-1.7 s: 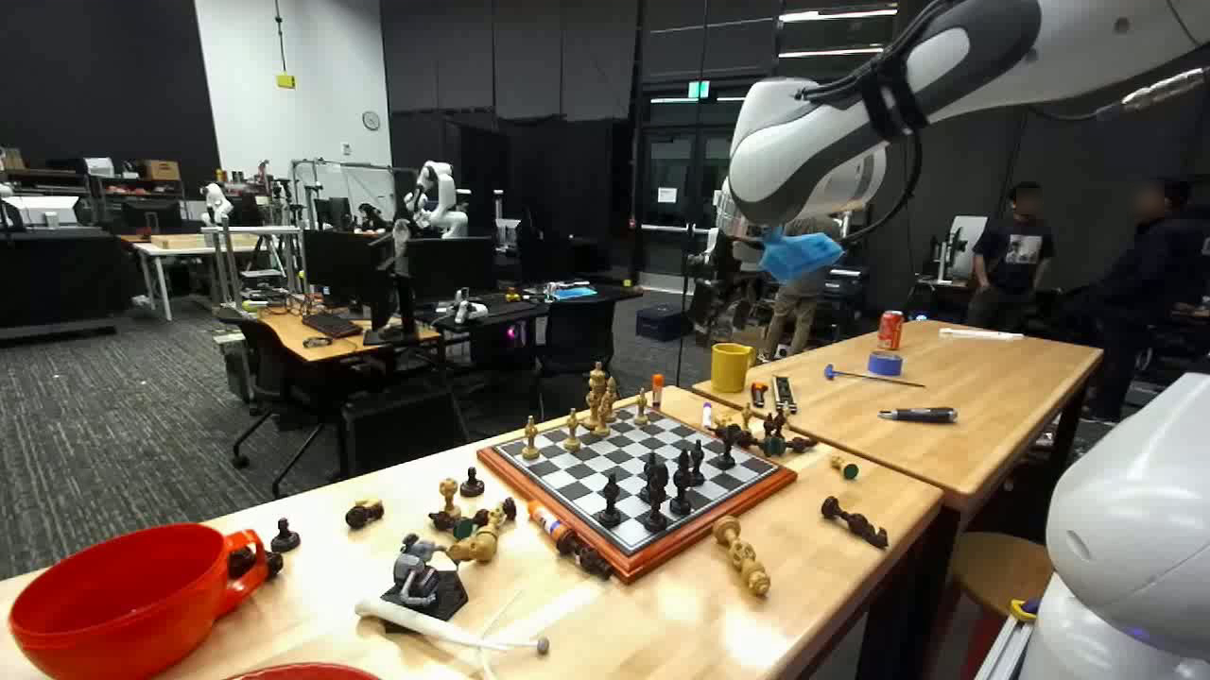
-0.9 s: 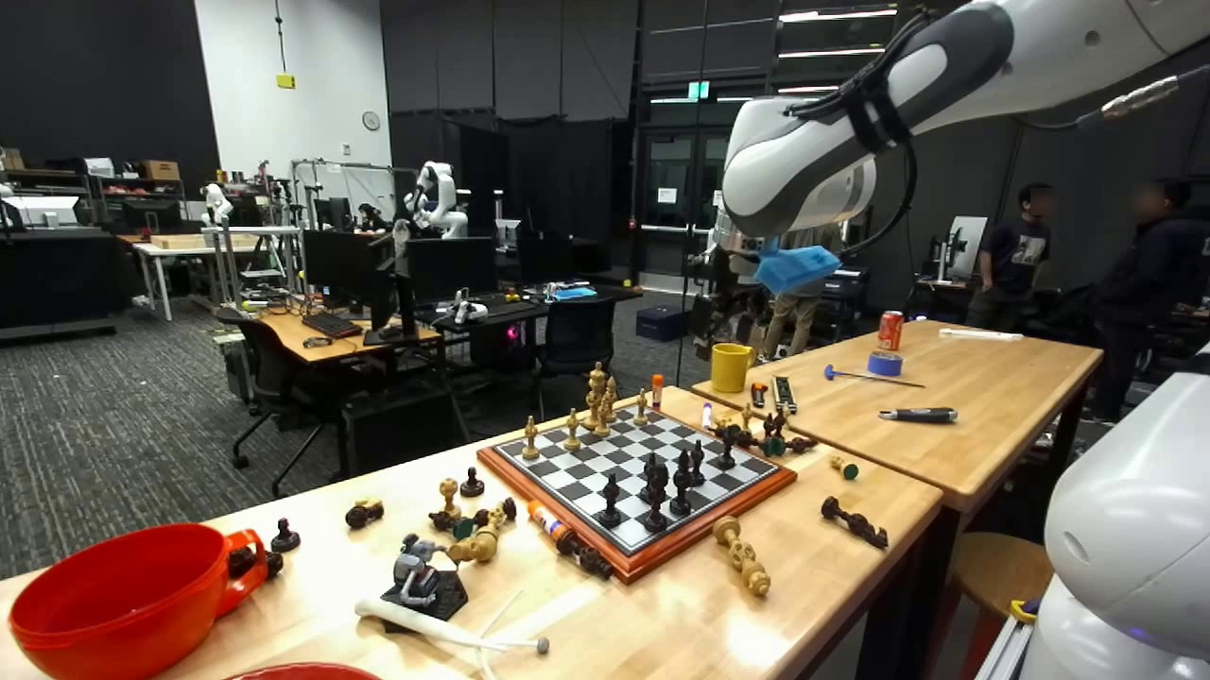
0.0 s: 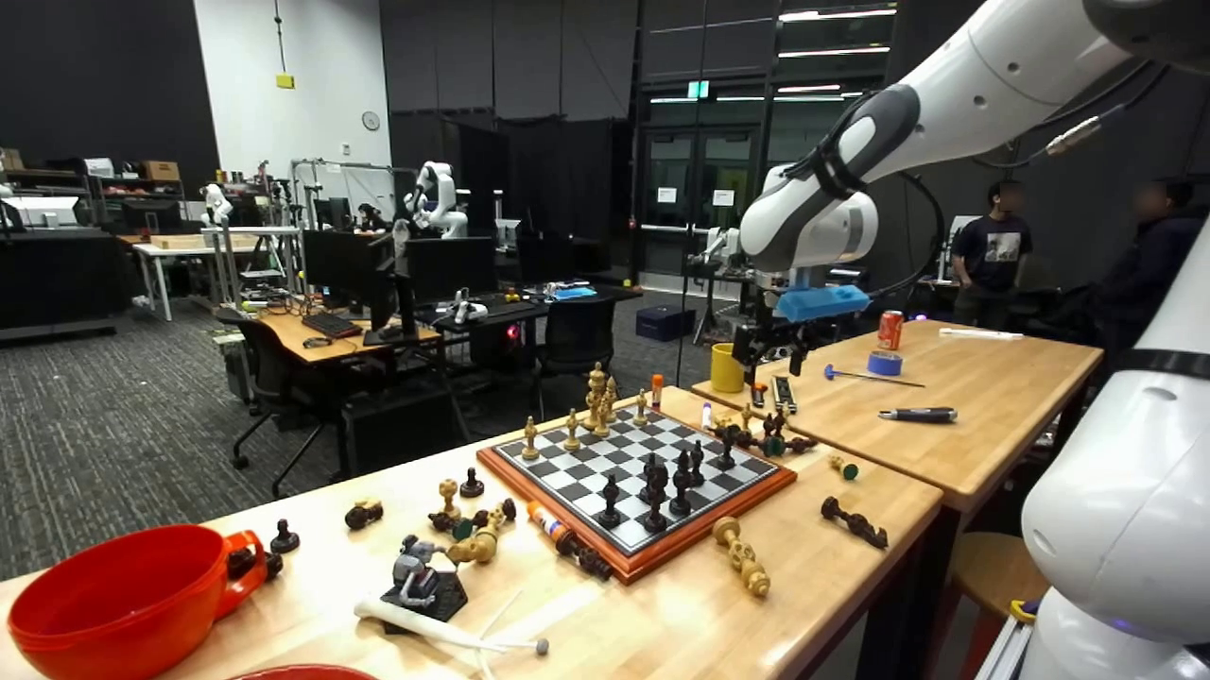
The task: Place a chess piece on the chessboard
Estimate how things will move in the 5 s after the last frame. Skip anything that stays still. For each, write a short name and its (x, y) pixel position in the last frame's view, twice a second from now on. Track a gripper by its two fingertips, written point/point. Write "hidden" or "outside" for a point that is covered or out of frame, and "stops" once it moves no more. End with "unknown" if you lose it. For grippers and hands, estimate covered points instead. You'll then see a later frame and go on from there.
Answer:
gripper: (792, 376)/(750, 385) (785, 398)/(743, 404) (776, 408)/(735, 415) (772, 414)/(731, 421) (771, 416)/(730, 424) (772, 419)/(731, 426) (775, 420)/(734, 428) (771, 426)/(742, 432) (762, 428)/(751, 431) (756, 414)/(745, 416) (751, 405)/(739, 407)

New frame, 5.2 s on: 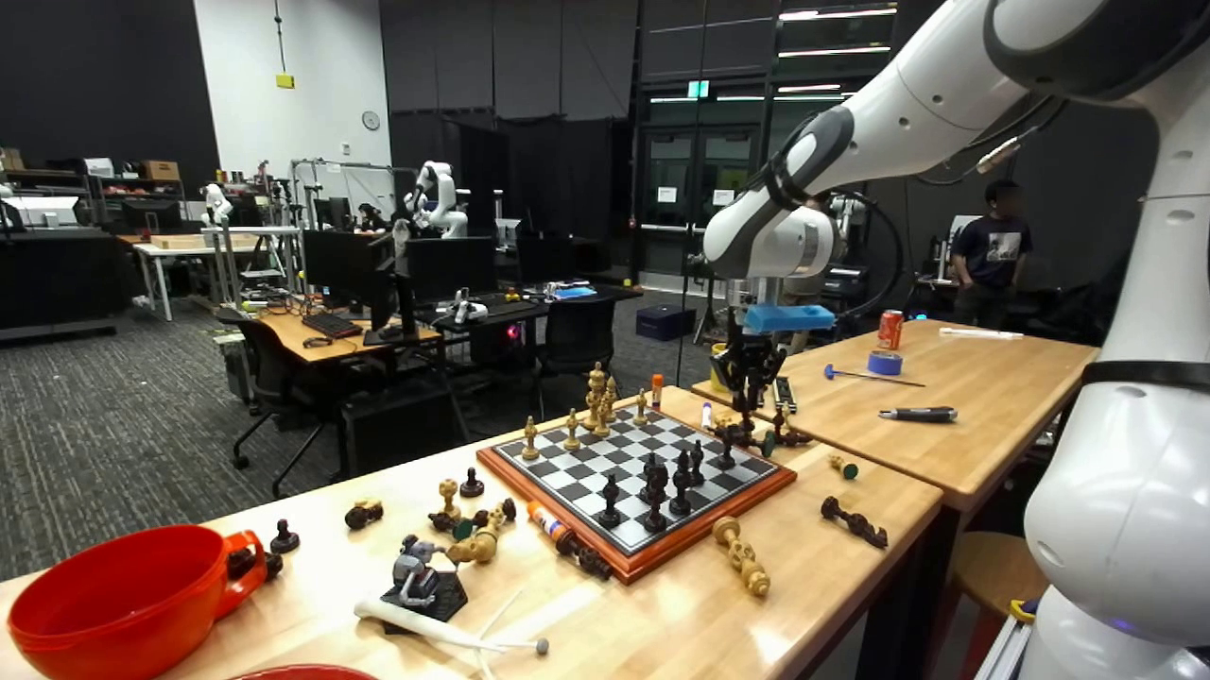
gripper: (750, 411)/(738, 413) (747, 427)/(735, 428) (746, 431)/(734, 432) (740, 436)/(728, 436) (738, 438)/(726, 437) (746, 434)/(717, 433) (762, 398)/(723, 399) (808, 375)/(767, 381) (811, 394)/(770, 401) (804, 411)/(772, 417) (800, 412)/(768, 419)

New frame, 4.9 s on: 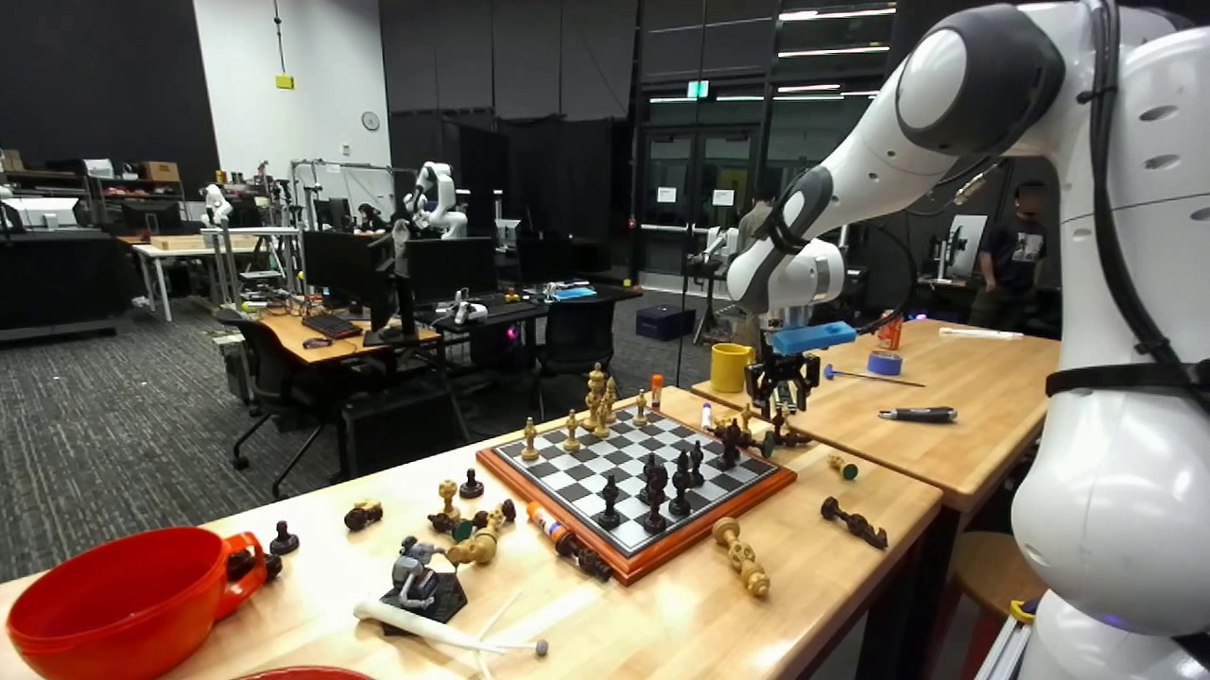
black chess piece: (777, 421) (777, 421) (767, 402) (754, 379) (742, 364) (732, 400) (734, 408) (739, 424) (737, 428) (732, 434) (727, 442)
gripper: (801, 411)/(768, 418) (789, 418)/(771, 422) (782, 414)/(772, 417) (772, 367)/(762, 369) (745, 351)/(735, 353) (736, 389)/(726, 393) (739, 399)/(728, 403) (746, 410)/(733, 413) (743, 415)/(730, 418) (743, 425)/(729, 428) (732, 434)/(718, 436)

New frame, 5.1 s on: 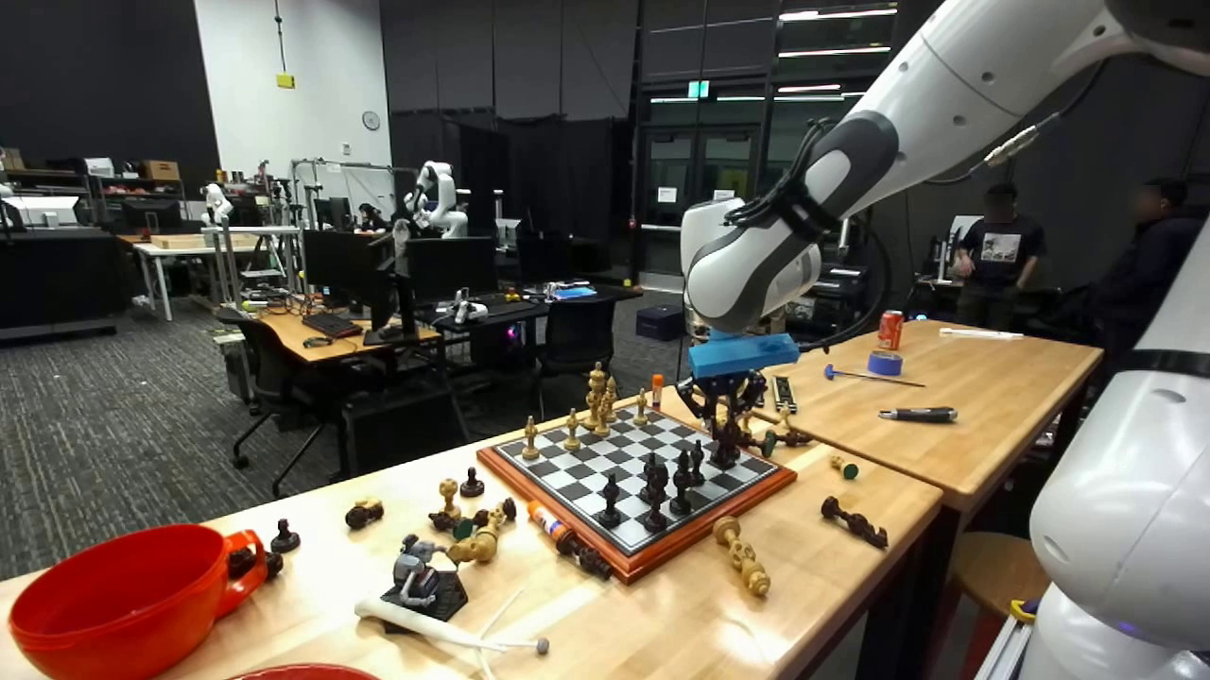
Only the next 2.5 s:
black chess piece: (726, 444) (709, 452) stops
gripper: (729, 436)/(715, 438) (716, 445)/(702, 447) (718, 441)/(689, 446) (723, 411)/(670, 418) (730, 372)/(681, 380) (761, 331)/(720, 340)

